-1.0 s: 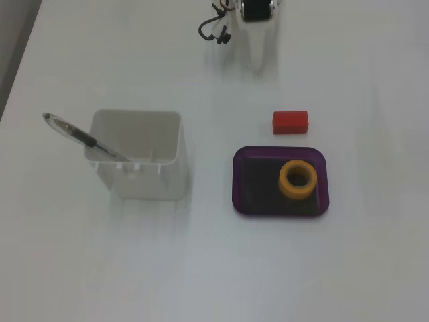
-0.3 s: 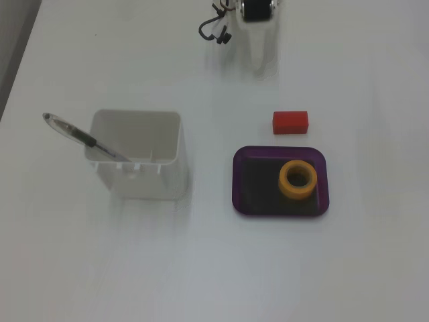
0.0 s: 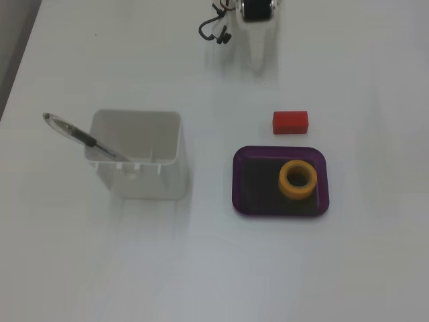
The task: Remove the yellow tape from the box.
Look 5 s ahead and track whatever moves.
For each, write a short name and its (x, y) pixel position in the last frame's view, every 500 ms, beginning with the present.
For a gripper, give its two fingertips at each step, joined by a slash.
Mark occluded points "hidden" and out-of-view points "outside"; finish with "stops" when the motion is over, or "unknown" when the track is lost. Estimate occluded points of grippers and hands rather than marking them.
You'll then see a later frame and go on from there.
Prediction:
yellow tape roll: (298, 180) (298, 180) (298, 180) (298, 180) (298, 180) (298, 180) (298, 180) (298, 180) (295, 179) (294, 168) (305, 130)
gripper: (254, 63)/(254, 63) (254, 63)/(254, 63) (255, 62)/(255, 62) (229, 48)/(229, 48) (270, 57)/(274, 60) (306, 117)/(314, 125) (293, 157)/(300, 166) (286, 162)/(292, 171) (286, 162)/(292, 171) (284, 166)/(285, 167) (307, 140)/(307, 140)

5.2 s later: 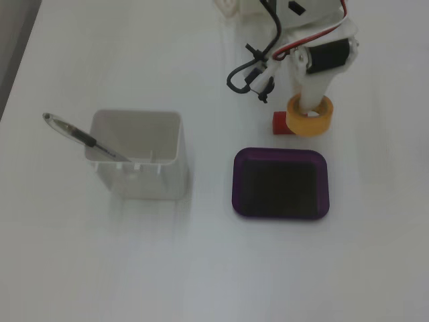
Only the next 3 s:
yellow tape roll: (310, 115) (251, 101) (249, 101) stops
gripper: (302, 116)/(302, 116) (249, 99)/(249, 99) (244, 96)/(245, 96) (245, 98)/(246, 100) (246, 83)/(249, 89) (249, 26)/(250, 27) (247, 61)/(246, 62)

